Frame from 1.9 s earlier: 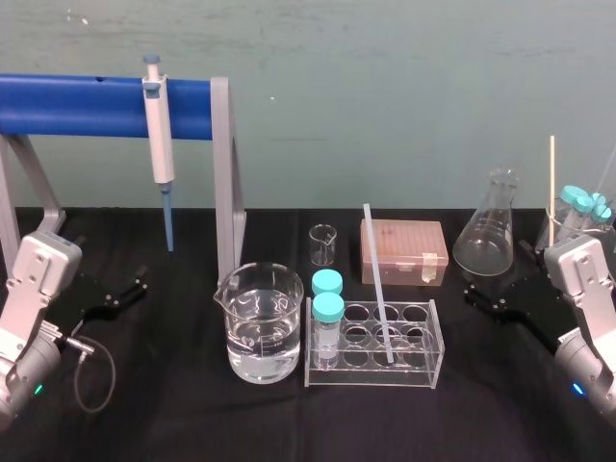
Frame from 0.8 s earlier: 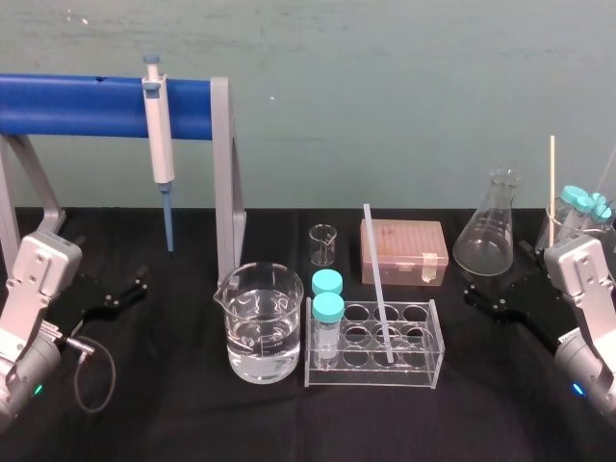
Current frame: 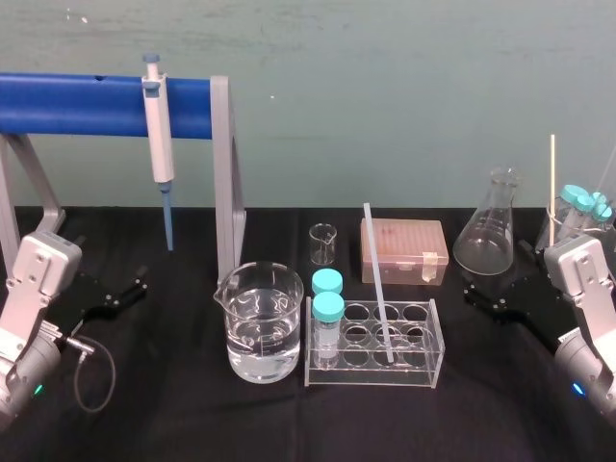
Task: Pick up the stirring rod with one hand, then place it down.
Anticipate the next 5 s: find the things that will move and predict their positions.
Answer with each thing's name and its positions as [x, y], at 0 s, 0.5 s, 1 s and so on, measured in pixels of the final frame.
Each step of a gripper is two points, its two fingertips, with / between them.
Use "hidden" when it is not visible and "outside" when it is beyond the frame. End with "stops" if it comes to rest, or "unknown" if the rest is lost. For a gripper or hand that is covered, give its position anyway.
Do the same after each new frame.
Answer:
translucent white stirring rod: [378, 283] [378, 283] [378, 283] [378, 283] [378, 283] [378, 283] [378, 283] [378, 283] [378, 282] [378, 277] [379, 259]
robot's right gripper: [463, 273]/[516, 246] [466, 269]/[519, 243] [432, 239]/[481, 220] [370, 239]/[412, 221] [341, 242]/[383, 228] [336, 248]/[378, 234] [337, 248]/[378, 234] [346, 244]/[369, 236] [358, 242]/[363, 240] [358, 237]/[361, 236] [359, 230]/[363, 227]

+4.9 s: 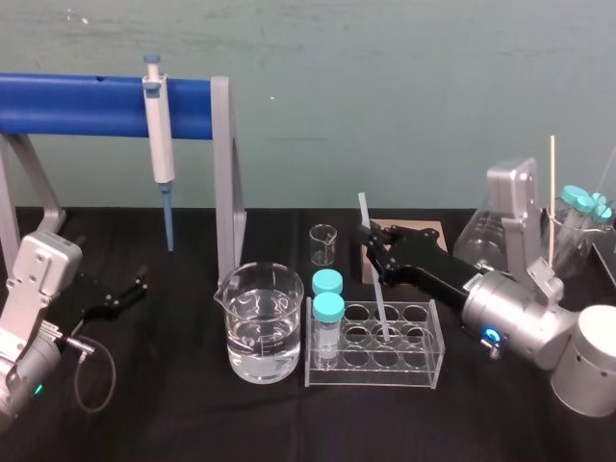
translucent white stirring rod: [374, 267] [398, 231] [421, 194] [439, 166] [436, 167] [433, 169] [431, 172] [429, 172] [430, 174] [430, 176] [430, 180]
robot's right gripper: [356, 231]/[360, 229] [374, 205]/[378, 203] [421, 129]/[426, 127] [432, 126]/[437, 124] [428, 127]/[433, 125] [425, 128]/[429, 126] [422, 131]/[427, 128] [421, 131]/[425, 129] [421, 131]/[426, 129] [421, 136]/[426, 134] [422, 141]/[427, 139]

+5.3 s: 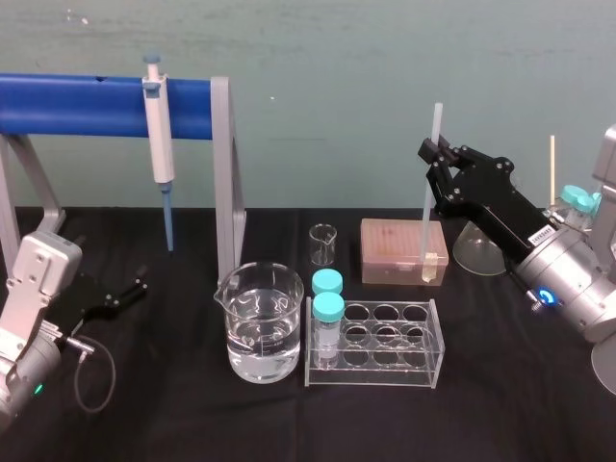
translucent white stirring rod: [430, 183] [427, 184] [409, 222] [399, 231] [391, 243] [387, 256] [385, 267] [381, 275] [375, 280] [371, 285] [371, 285]
robot's right gripper: [421, 143]/[426, 141] [419, 146]/[423, 144] [400, 184]/[404, 182] [387, 194]/[391, 192] [382, 203]/[386, 201] [377, 224]/[380, 222] [373, 238]/[377, 236] [372, 239]/[378, 236] [359, 242]/[384, 229] [352, 246]/[392, 226] [429, 222]/[481, 209]

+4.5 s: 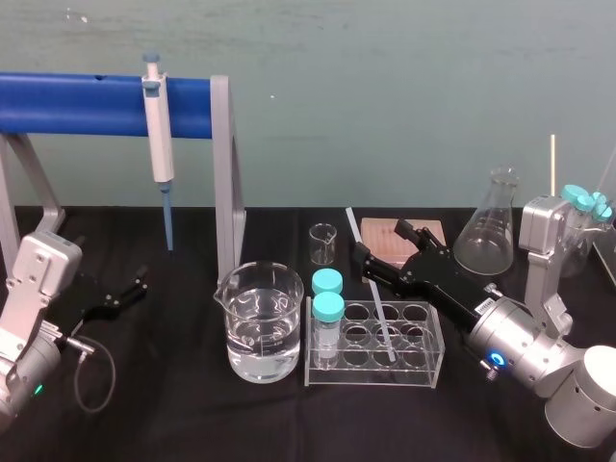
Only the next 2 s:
robot's right gripper: [352, 246]/[392, 226] [429, 222]/[481, 209] [437, 247]/[488, 235] stops

